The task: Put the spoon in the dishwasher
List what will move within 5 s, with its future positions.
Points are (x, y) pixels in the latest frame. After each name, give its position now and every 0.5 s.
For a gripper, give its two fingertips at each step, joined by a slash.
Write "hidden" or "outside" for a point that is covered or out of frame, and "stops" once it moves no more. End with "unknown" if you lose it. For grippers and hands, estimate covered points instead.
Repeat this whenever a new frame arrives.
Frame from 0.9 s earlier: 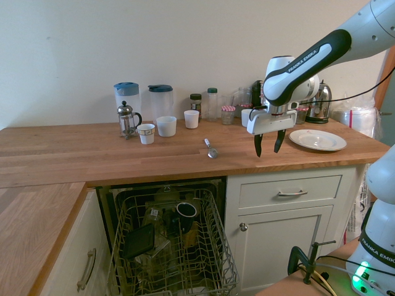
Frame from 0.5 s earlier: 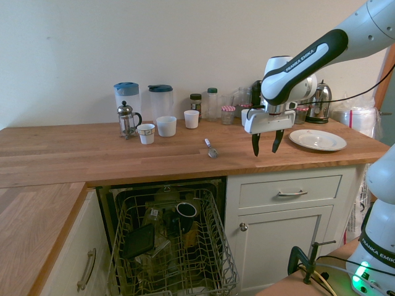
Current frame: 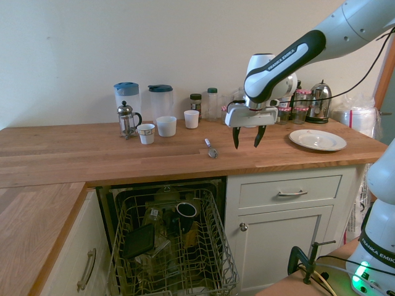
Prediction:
metal spoon with white handle: (210, 149) (210, 149) (210, 149) (211, 149) (212, 149) (213, 149) (216, 147) (216, 144) (212, 155) (205, 163) (197, 191)
robot gripper: (236, 149)/(256, 147) (214, 144)/(233, 143) (202, 148)/(220, 148) (206, 149)/(219, 149) (209, 149)/(217, 149) (212, 150)/(216, 150) (215, 148)/(218, 148) (214, 147)/(217, 147) (210, 157)/(213, 157) (202, 165)/(206, 165) (195, 193)/(199, 192)

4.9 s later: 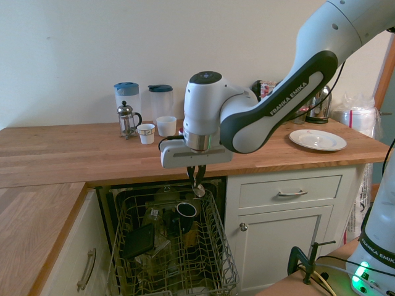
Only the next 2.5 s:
metal spoon with white handle: (196, 187) (204, 221) (206, 246) (204, 256) (203, 260) (203, 262)
robot gripper: (194, 188)/(197, 187) (202, 222)/(205, 221) (204, 247)/(208, 246) (202, 257)/(206, 256) (201, 260)/(205, 259) (200, 261)/(206, 260)

